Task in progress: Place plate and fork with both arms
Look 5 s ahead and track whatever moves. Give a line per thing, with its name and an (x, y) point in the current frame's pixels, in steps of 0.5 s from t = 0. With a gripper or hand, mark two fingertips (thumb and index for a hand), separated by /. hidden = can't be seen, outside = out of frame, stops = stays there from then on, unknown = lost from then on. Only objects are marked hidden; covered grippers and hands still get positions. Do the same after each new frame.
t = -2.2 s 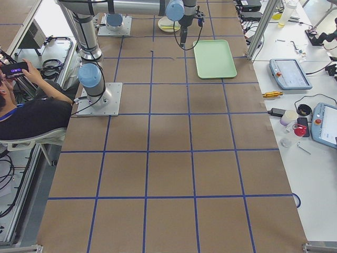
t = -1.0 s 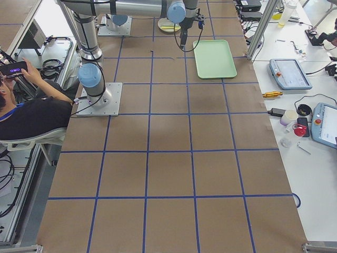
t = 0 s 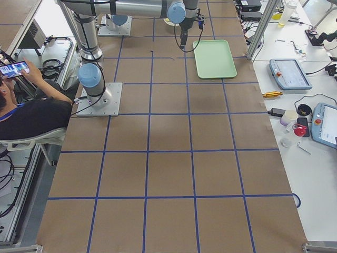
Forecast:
white round plate: (175, 18) (191, 27) (207, 36) (215, 44) (215, 51) (215, 57) stops
yellow plastic fork: (174, 21) (191, 30) (207, 40) (215, 48) (215, 55) (215, 61) stops
pale green spoon: hidden hidden (213, 42) (213, 45) (212, 51) (212, 57) (212, 57) (212, 57) (212, 57) hidden hidden
left gripper: (182, 49)/(182, 46) (182, 50)/(182, 47) (183, 50)/(183, 48) (183, 51)/(183, 48) (183, 51)/(183, 48) (183, 51)/(183, 49) (195, 52)/(195, 50) (206, 53)/(206, 51) (215, 55)/(215, 52) (214, 58)/(214, 55) (214, 61)/(214, 58)
right gripper: outside outside (210, 35)/(210, 32) (210, 38)/(210, 35) (210, 43)/(210, 40) (210, 49)/(210, 46) outside outside outside outside outside

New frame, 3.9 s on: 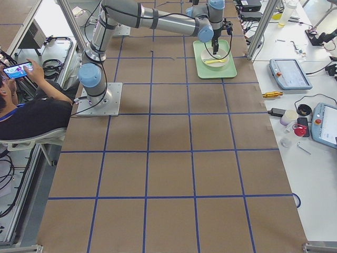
yellow plastic fork: (215, 61) (215, 61) (215, 61) (215, 61) (215, 61) (218, 61) (222, 60) (222, 63) (220, 67) (217, 72) (217, 72)
left gripper: (215, 54)/(215, 52) (214, 57)/(214, 54) (214, 60)/(214, 57) (214, 63)/(214, 59) (214, 62)/(214, 60) (216, 62)/(216, 60) (219, 62)/(219, 60) (218, 63)/(218, 60) (215, 63)/(215, 61) (212, 64)/(212, 61) (202, 57)/(202, 54)
hand on the left: (14, 79)/(3, 72) (15, 79)/(2, 72) (16, 79)/(2, 72) (17, 79)/(1, 72) (16, 79)/(1, 73) (12, 78)/(1, 73) (7, 76)/(1, 73) stops
hand on the right: (24, 66)/(28, 59) (23, 68)/(25, 59) (23, 69)/(23, 59) stops

